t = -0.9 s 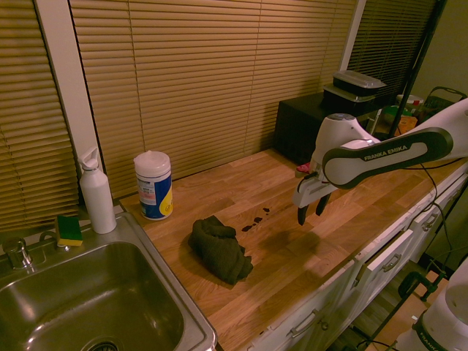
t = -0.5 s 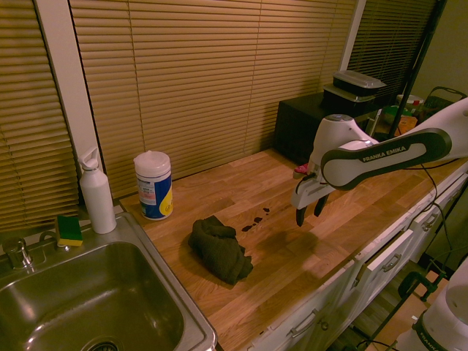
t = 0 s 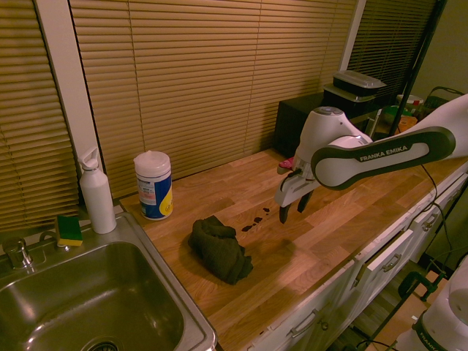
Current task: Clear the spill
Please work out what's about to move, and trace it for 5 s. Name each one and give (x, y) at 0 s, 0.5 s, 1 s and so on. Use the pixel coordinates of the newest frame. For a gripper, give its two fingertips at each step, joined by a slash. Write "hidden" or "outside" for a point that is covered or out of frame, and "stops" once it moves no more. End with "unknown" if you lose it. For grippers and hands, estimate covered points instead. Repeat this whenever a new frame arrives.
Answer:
dark green cloth: (221, 250) (221, 250) (221, 250) (221, 250) (221, 250) (222, 251) (223, 250) (231, 243) (246, 230) (266, 213) (284, 200)
gripper: (301, 209)/(285, 220) (280, 213)/(261, 224) (249, 222)/(229, 234) (230, 225)/(210, 238) (221, 234)/(201, 248) (222, 236)/(202, 250) (221, 238)/(209, 247) (226, 231)/(221, 235) (248, 215)/(243, 218) (268, 200)/(263, 202) (287, 188)/(283, 191)

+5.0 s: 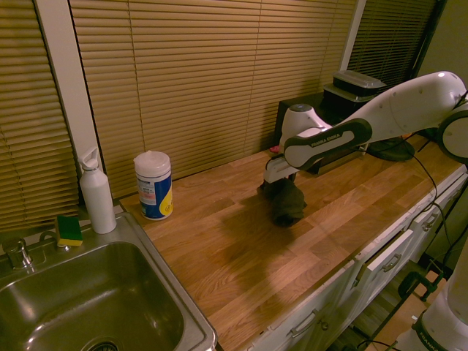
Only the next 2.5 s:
dark green cloth: (284, 200) (290, 196) (273, 211) (259, 230) (247, 245) (230, 250)
gripper: (287, 188)/(283, 191) (294, 185)/(289, 187) (272, 197)/(267, 200) (256, 216)/(251, 220) (241, 232)/(236, 236) (222, 238)/(217, 242)

